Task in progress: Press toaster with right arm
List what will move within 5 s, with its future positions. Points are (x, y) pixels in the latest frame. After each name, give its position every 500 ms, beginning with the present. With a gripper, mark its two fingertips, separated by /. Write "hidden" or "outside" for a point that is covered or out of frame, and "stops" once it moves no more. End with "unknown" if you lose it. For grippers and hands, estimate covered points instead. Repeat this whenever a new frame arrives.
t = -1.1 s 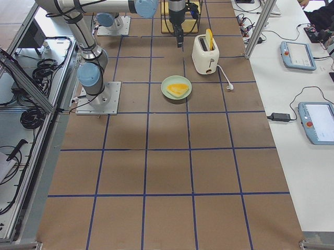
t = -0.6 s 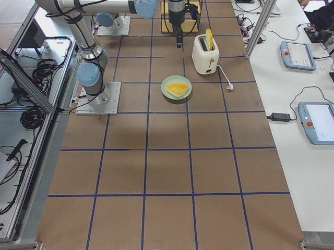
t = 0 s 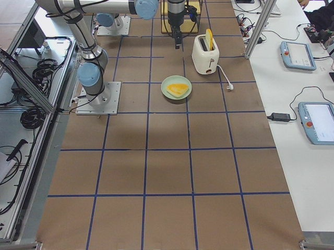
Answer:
black robot gripper: (178, 48)/(176, 49) (178, 49)/(176, 50) (188, 53)/(186, 53) (199, 56)/(197, 56) (210, 60)/(208, 60) (212, 60)/(210, 60) (213, 60)/(211, 60) (213, 60)/(211, 60) (213, 60)/(211, 60) (213, 62)/(211, 62) (213, 64)/(211, 64)

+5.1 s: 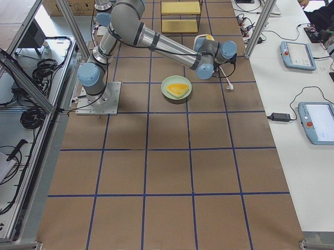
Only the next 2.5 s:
black robot gripper: (213, 65)/(211, 65) (213, 66)/(211, 66) (216, 65)/(214, 66) (219, 65)/(217, 65) (211, 61)/(209, 62) (186, 54)/(184, 55)

